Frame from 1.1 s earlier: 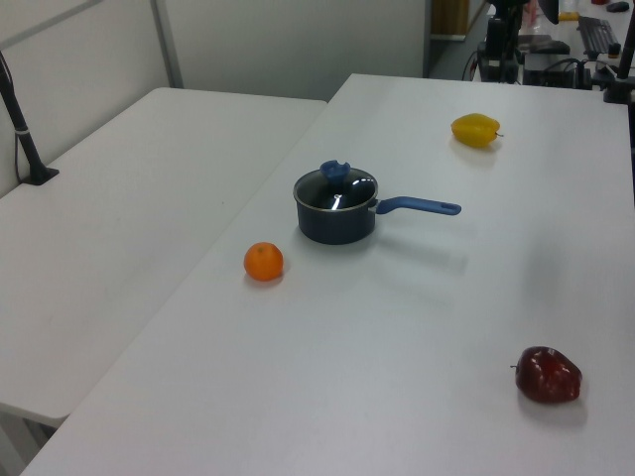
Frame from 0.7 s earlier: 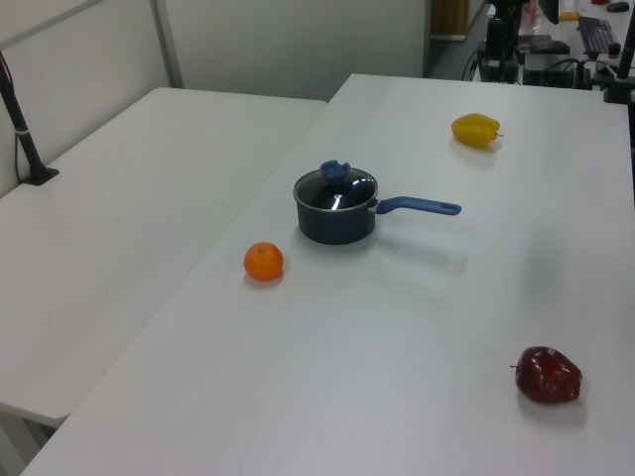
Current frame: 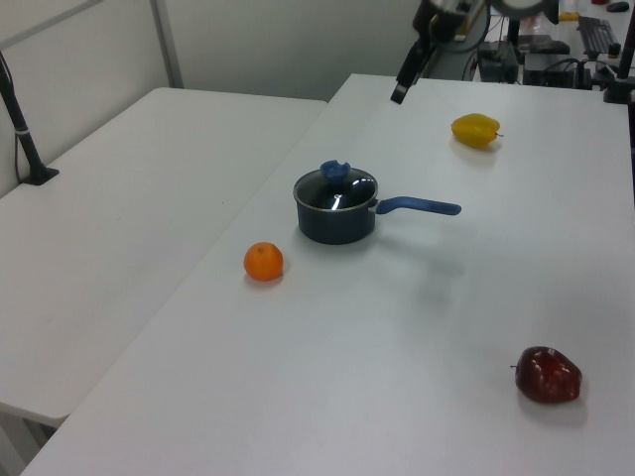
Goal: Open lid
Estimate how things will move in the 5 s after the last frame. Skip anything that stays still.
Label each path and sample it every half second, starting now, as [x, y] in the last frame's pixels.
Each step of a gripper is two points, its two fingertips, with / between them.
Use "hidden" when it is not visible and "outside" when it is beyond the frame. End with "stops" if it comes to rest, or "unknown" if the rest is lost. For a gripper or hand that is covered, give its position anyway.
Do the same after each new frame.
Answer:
gripper: [412, 82]/[398, 100] [368, 128]/[354, 147] [359, 150]/[344, 168] [349, 154]/[334, 171] [344, 161]/[330, 178] stops

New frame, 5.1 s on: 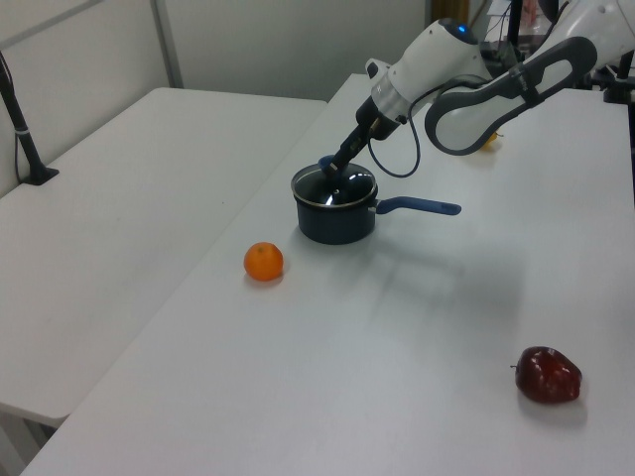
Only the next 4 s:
glass pot lid with blue knob: [333, 182] [361, 165] [403, 166] [437, 188] [439, 195] [437, 199] stops
gripper: [339, 160]/[329, 172] [354, 136]/[343, 147] [415, 144]/[403, 155] [441, 170]/[430, 182] [441, 174]/[431, 186] [445, 179]/[432, 193] [452, 166]/[434, 185] [460, 115]/[442, 135] [493, 74]/[477, 93]

